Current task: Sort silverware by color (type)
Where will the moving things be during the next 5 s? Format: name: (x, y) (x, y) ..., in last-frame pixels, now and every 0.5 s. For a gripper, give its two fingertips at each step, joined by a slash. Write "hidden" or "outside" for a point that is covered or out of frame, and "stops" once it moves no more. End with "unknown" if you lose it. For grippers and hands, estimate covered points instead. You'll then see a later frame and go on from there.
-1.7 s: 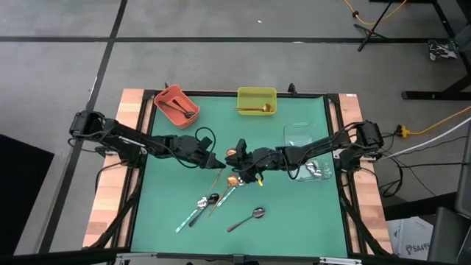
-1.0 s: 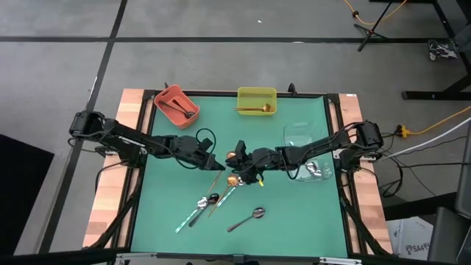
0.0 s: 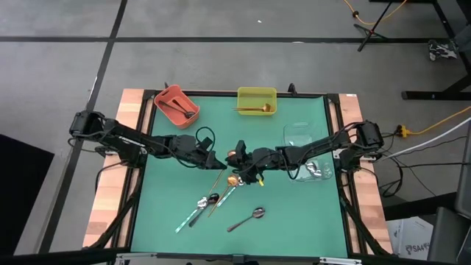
gold spoon: (222, 170) (222, 170) (222, 170) (223, 169) (225, 170) (228, 170) (230, 154) (237, 115) (249, 97) stops
robot's left gripper: (227, 167)/(227, 167) (227, 167)/(227, 167) (227, 167)/(227, 166) (227, 165)/(228, 165) (226, 163)/(227, 163) (224, 160)/(225, 161) (213, 159)/(214, 160) stops
robot's right gripper: (227, 163)/(225, 160) (226, 162)/(225, 160) (226, 162)/(226, 162) (227, 164)/(227, 164) (228, 175)/(228, 175) (229, 172)/(229, 172) (234, 150)/(234, 150) (243, 110)/(243, 110) (253, 97)/(253, 97) (254, 104)/(254, 104) (257, 102)/(258, 102)

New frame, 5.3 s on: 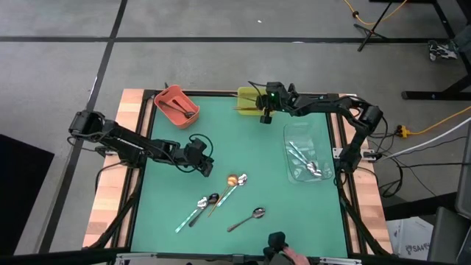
robot's left gripper: (213, 160)/(214, 161) (213, 160)/(214, 161) (213, 160)/(214, 161) (213, 160)/(214, 161) (213, 163)/(214, 163) (207, 187)/(208, 188) (203, 208)/(204, 209) (192, 202)/(194, 203) (190, 201)/(191, 202) (191, 203)/(193, 204) (192, 201)/(195, 204)

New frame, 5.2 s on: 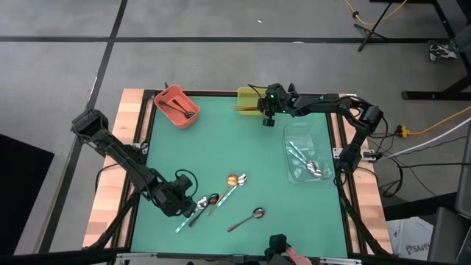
silver spoon: (191, 215) (191, 215) (191, 215) (191, 215) (191, 215) (193, 213) (197, 209) (204, 200) (213, 195) (222, 189) (230, 183)
robot's left gripper: (193, 202)/(196, 206) (193, 212)/(196, 214) (194, 212)/(196, 214) (194, 211)/(197, 214) (195, 212)/(196, 213) (195, 212)/(196, 213) (198, 209)/(198, 210) (207, 198)/(207, 198) (218, 184)/(218, 184) (231, 175)/(231, 175) (235, 177)/(235, 177)
robot's right gripper: (260, 107)/(261, 104) (260, 107)/(261, 104) (260, 107)/(261, 104) (260, 107)/(260, 104) (260, 106)/(260, 103) (258, 102)/(259, 99) (247, 119)/(247, 116) (241, 141)/(240, 138) (240, 163)/(238, 160) (238, 176)/(236, 173) (237, 176)/(236, 173)

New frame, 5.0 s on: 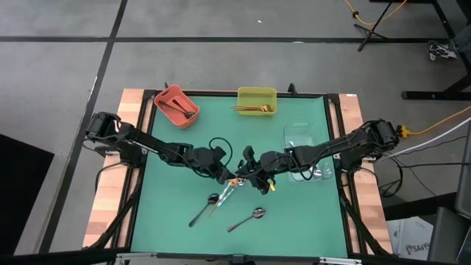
silver spoon: (230, 183) (233, 183) (235, 179) (235, 177) (236, 177) (236, 174) (237, 173) (239, 176) (248, 178) (266, 166) (284, 155)
robot's left gripper: (235, 177)/(235, 177) (237, 178)/(237, 178) (237, 174)/(237, 174) (238, 173)/(239, 173) (238, 174)/(238, 174) (240, 168)/(241, 168) (240, 169)/(241, 168) (240, 169)/(241, 169) (239, 172)/(239, 171) (233, 178)/(234, 178) (232, 177)/(233, 179)
robot's right gripper: (237, 176)/(236, 173) (237, 175)/(236, 172) (239, 173)/(238, 170) (239, 171)/(238, 168) (239, 171)/(238, 168) (238, 171)/(237, 168) (238, 170)/(238, 169) (239, 172)/(239, 172) (246, 174)/(246, 174) (266, 163)/(266, 163) (286, 153)/(286, 153)

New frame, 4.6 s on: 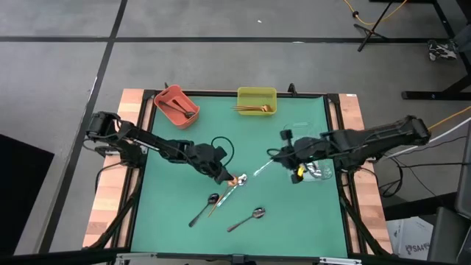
silver spoon: (271, 161) (287, 153) (296, 153) (299, 153) (301, 154) (301, 156) stops
robot's right gripper: (270, 160)/(270, 160) (288, 154)/(288, 154) (303, 152)/(303, 152) (308, 154)/(308, 154) (310, 156)/(310, 156) (305, 159)/(305, 159) stops

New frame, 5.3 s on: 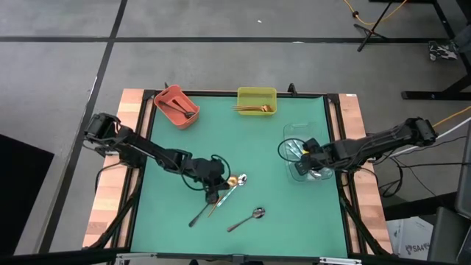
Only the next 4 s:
black spoon: (205, 209) (205, 209) (205, 209) (205, 209) (205, 209) (205, 209) (205, 209) (205, 203) (205, 196)
robot's left gripper: (230, 186)/(230, 188) (214, 202)/(214, 204) (203, 208)/(203, 210) (204, 204)/(205, 208) (208, 203)/(209, 208) (208, 203)/(209, 207) (209, 204)/(210, 208) (210, 205)/(210, 206) (211, 199)/(211, 199)
robot's right gripper: (303, 161)/(306, 160) (295, 157)/(297, 155) (290, 153)/(292, 150) (290, 153)/(292, 150) (290, 153)/(292, 150) (290, 153)/(292, 150) (289, 153)/(292, 150) (280, 152)/(282, 149) (278, 151)/(279, 148)

